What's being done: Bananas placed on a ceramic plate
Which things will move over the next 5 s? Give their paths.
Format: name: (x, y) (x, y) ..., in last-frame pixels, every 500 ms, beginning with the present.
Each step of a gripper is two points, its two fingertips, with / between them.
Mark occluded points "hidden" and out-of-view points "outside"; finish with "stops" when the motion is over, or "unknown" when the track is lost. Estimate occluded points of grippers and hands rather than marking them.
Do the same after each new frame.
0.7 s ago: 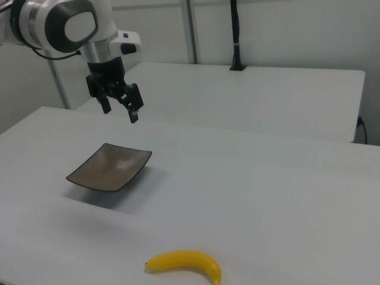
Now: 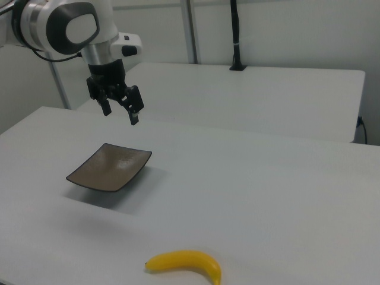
yellow banana: (188, 261) (188, 261) (188, 261) (188, 261) (188, 261) (188, 261) (188, 261) (189, 262) (193, 253) (200, 235) (189, 209)
gripper: (135, 123)/(110, 114) (143, 122)/(113, 119) (162, 134)/(131, 130) (178, 172)/(147, 165) (179, 211)/(148, 200) (179, 237)/(150, 223) (190, 259)/(166, 241) (193, 271)/(171, 252) (187, 268)/(177, 260) (190, 263)/(182, 255) (191, 206)/(181, 201)

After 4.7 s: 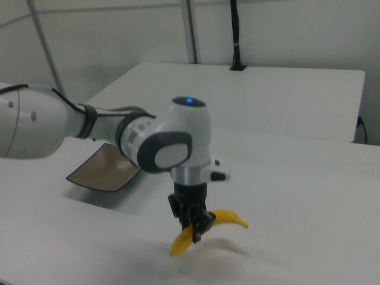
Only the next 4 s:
yellow banana: (204, 226) (175, 192) (147, 158) (122, 130) (116, 141) (112, 151) (114, 156) (116, 161) (116, 163)
gripper: (197, 241)/(188, 235) (179, 171)/(168, 168) (148, 147)/(137, 146) (117, 146)/(106, 145) (108, 156)/(98, 155) (111, 165)/(101, 163) (112, 167)/(102, 165) (116, 166)/(97, 163) (119, 150)/(95, 146)

